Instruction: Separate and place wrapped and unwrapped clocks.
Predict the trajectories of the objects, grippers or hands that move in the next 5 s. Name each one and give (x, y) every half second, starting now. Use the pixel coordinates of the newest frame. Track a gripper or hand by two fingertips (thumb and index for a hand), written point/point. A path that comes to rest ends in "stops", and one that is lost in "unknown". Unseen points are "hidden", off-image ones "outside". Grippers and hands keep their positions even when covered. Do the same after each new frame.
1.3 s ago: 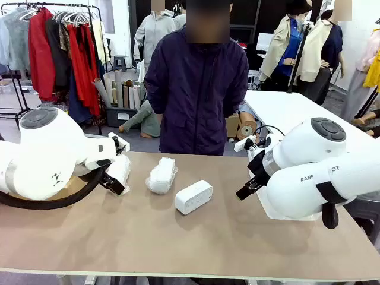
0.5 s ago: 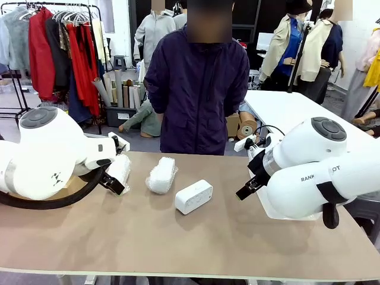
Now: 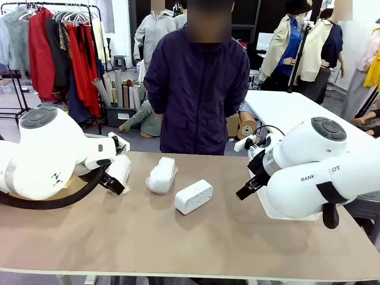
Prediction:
robot's left gripper: (120, 193)/(101, 181) (121, 193)/(101, 181) (124, 201)/(106, 186) (113, 194)/(104, 177) (94, 165)/(98, 146) (90, 151)/(97, 133) (91, 153)/(97, 135) (89, 148)/(99, 131) (84, 138)/(94, 122) stops
robot's right gripper: (257, 184)/(239, 197) (257, 184)/(239, 197) (251, 188)/(233, 202) (245, 176)/(234, 192) (249, 147)/(248, 163) (249, 128)/(250, 143) (249, 129)/(249, 144) (253, 127)/(259, 143) (258, 119)/(265, 135) stops

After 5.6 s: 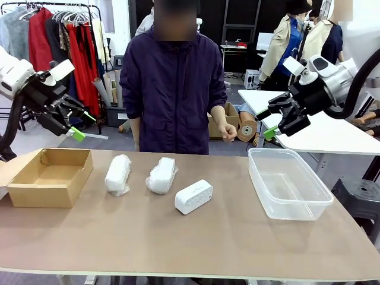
hand on the right: (226, 137)/(231, 140) (213, 139)/(220, 148) (200, 141)/(209, 156) (197, 141)/(205, 157) (196, 140)/(203, 156) (196, 141)/(203, 157) (195, 142)/(203, 159) outside outside outside outside
robot's right gripper: (258, 120)/(265, 136) (258, 120)/(265, 136) (258, 120)/(265, 136) (258, 120)/(265, 136) (257, 120)/(264, 136) (238, 128)/(247, 145) (221, 146)/(233, 161) (208, 165)/(222, 181) (204, 167)/(219, 184) (203, 171)/(218, 188) (195, 179)/(209, 195)

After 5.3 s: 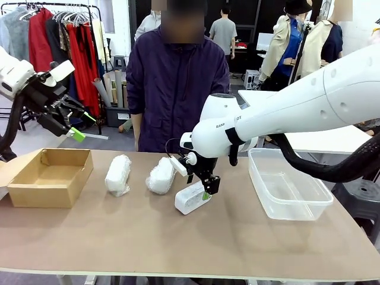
white unwrapped clock: (194, 197) (194, 197) (194, 197) (193, 192) (189, 166) (186, 138) (186, 114) (195, 93) (199, 88) stops
hand on the left: (139, 153)/(137, 158) (139, 152)/(137, 157) (139, 152)/(137, 158) (141, 152)/(139, 157) (147, 150)/(146, 155) (152, 149)/(152, 153) (156, 149)/(156, 154) (158, 148)/(158, 152) outside outside outside
robot's right gripper: (189, 185)/(204, 201) (187, 191)/(203, 206) (190, 196)/(199, 205) (190, 194)/(199, 203) (185, 166)/(192, 174) (181, 137)/(186, 145) (184, 116)/(184, 123) (196, 91)/(191, 97) (201, 88)/(195, 94) stops

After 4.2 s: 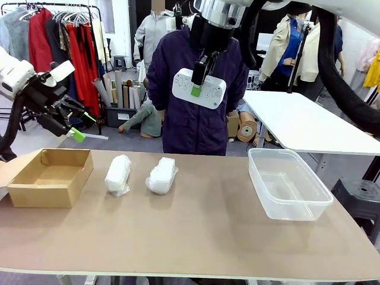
white unwrapped clock: (199, 88) (199, 88) (199, 88) (210, 91) (237, 99) (264, 106) (295, 129) (301, 131) (303, 138) (302, 153) (296, 165)
robot's right gripper: (200, 89)/(194, 95) (200, 89)/(194, 95) (200, 89)/(194, 95) (200, 89)/(194, 95) (226, 85)/(218, 89) (268, 108)/(256, 110) (299, 129)/(285, 132) (306, 131)/(292, 134) (306, 136)/(293, 138) (306, 154)/(292, 154) (299, 165)/(286, 164)

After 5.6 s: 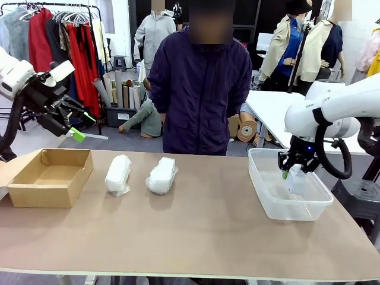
white unwrapped clock: (294, 178) (297, 183) (296, 183) (287, 190) stops
robot's right gripper: (298, 178)/(285, 177) (300, 183)/(288, 182) (298, 184)/(286, 183) (291, 191)/(278, 190) (292, 192)/(279, 191) (298, 186)/(276, 185) (301, 173)/(277, 174) (300, 178)/(277, 178) (291, 168)/(271, 171) (272, 140)/(265, 145) (261, 120)/(264, 128)

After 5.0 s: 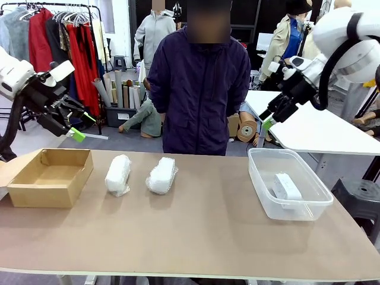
hand on the left: outside outside outside (160, 150)/(159, 153) (153, 140)/(142, 144) (147, 132)/(129, 138) (146, 133)/(127, 141) (144, 134)/(125, 144) (142, 133)/(124, 144) stops
hand on the right: outside outside outside outside outside (229, 152)/(230, 157) (228, 152)/(228, 157) (227, 151)/(227, 156) (222, 151)/(223, 156) (217, 152)/(218, 157) (215, 152)/(216, 157)
robot's left gripper: (83, 139)/(94, 123) (83, 139)/(94, 123) (83, 139)/(94, 123) (83, 139)/(94, 123) (83, 139)/(94, 123) (83, 139)/(94, 123) (83, 139)/(94, 123) (83, 139)/(94, 123) (90, 131)/(91, 117) (86, 128)/(72, 116) (105, 142)/(84, 132)
robot's right gripper: (261, 120)/(264, 128) (267, 120)/(273, 130) stops

